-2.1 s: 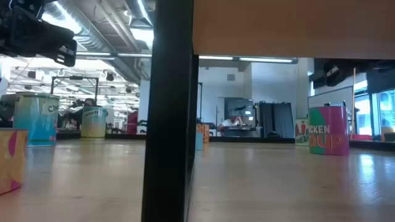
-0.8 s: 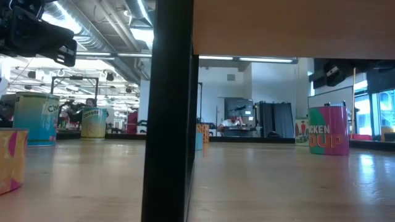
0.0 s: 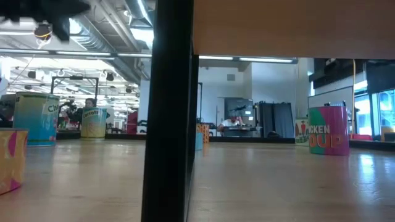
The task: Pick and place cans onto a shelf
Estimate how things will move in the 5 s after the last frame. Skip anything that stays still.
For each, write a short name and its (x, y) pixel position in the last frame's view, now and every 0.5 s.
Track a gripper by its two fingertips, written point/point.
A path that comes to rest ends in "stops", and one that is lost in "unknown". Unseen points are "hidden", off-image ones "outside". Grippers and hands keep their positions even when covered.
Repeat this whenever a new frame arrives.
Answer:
blue and yellow cherries can: (36, 120) (36, 120) (36, 120) (36, 120) (36, 120) (36, 120) (36, 120) (36, 120) (45, 112) (67, 95) (129, 49)
robot's left gripper: (90, 5)/(90, 5) (84, 1)/(84, 1) (55, 23)/(55, 23) (61, 24)/(61, 24) (53, 38)/(57, 36) (42, 81)/(48, 80) (55, 90)/(59, 89) (50, 94)/(54, 94) (45, 100)/(45, 100) (78, 65)/(78, 65) (131, 29)/(131, 29)
robot's right gripper: (313, 38)/(312, 39) (312, 14)/(311, 15) (304, 13)/(304, 14) (304, 9)/(304, 10) stops

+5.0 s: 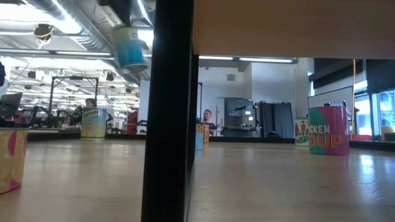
blue and yellow cherries can: (129, 49) (161, 80) (194, 111) (204, 125) (206, 126) stops
robot's left gripper: (131, 29)/(131, 29) (172, 59)/(172, 59) (195, 94)/(195, 94) (203, 106)/(203, 106) (207, 105)/(207, 105) (208, 70)/(209, 69) (184, 11)/(185, 10) outside outside outside outside
robot's right gripper: (304, 9)/(304, 10) (304, 9)/(304, 10) (304, 9)/(304, 10) (304, 9)/(304, 10) (304, 9)/(304, 10) outside outside (243, 6)/(243, 7) (220, 38)/(220, 38) (212, 70)/(209, 71) (211, 98)/(208, 99)

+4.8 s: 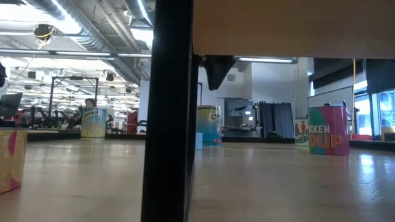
blue and yellow cherries can: (208, 126) (208, 126) (208, 126) (206, 126) (203, 119) (199, 111) hidden hidden hidden hidden hidden
robot's left gripper: outside outside outside outside outside outside outside outside outside (139, 4)/(139, 3) (137, 9)/(138, 8)
robot's right gripper: (212, 90)/(209, 91) (210, 104)/(207, 105) (209, 103)/(207, 104) (205, 107)/(202, 108) (201, 114)/(201, 114) (198, 91)/(198, 91) (210, 63)/(210, 63) (224, 8)/(224, 8) outside outside outside

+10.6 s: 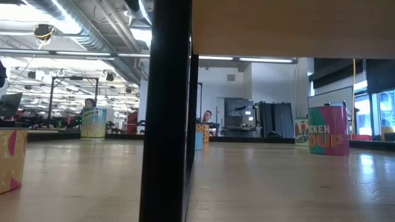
yellow and blue carrots can: (94, 123) (94, 123) (94, 123) (94, 123) (94, 123) (94, 123) (94, 123) (94, 123) (95, 123) (111, 105) (136, 69)
robot's left gripper: (137, 14)/(137, 13) (115, 54)/(118, 54) (103, 89)/(105, 91) (104, 99)/(107, 101) (105, 104)/(108, 105) (103, 103)/(106, 105) (101, 104)/(104, 105) (102, 109)/(105, 110) (99, 113)/(99, 113) (113, 89)/(113, 89) (138, 43)/(138, 43)

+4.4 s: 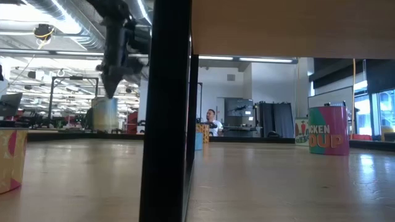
yellow and blue carrots can: (105, 114) (136, 69) hidden hidden hidden hidden hidden hidden hidden hidden hidden
robot's left gripper: (108, 97)/(108, 97) (135, 52)/(135, 52) (154, 9)/(154, 9) outside outside outside outside outside outside outside outside

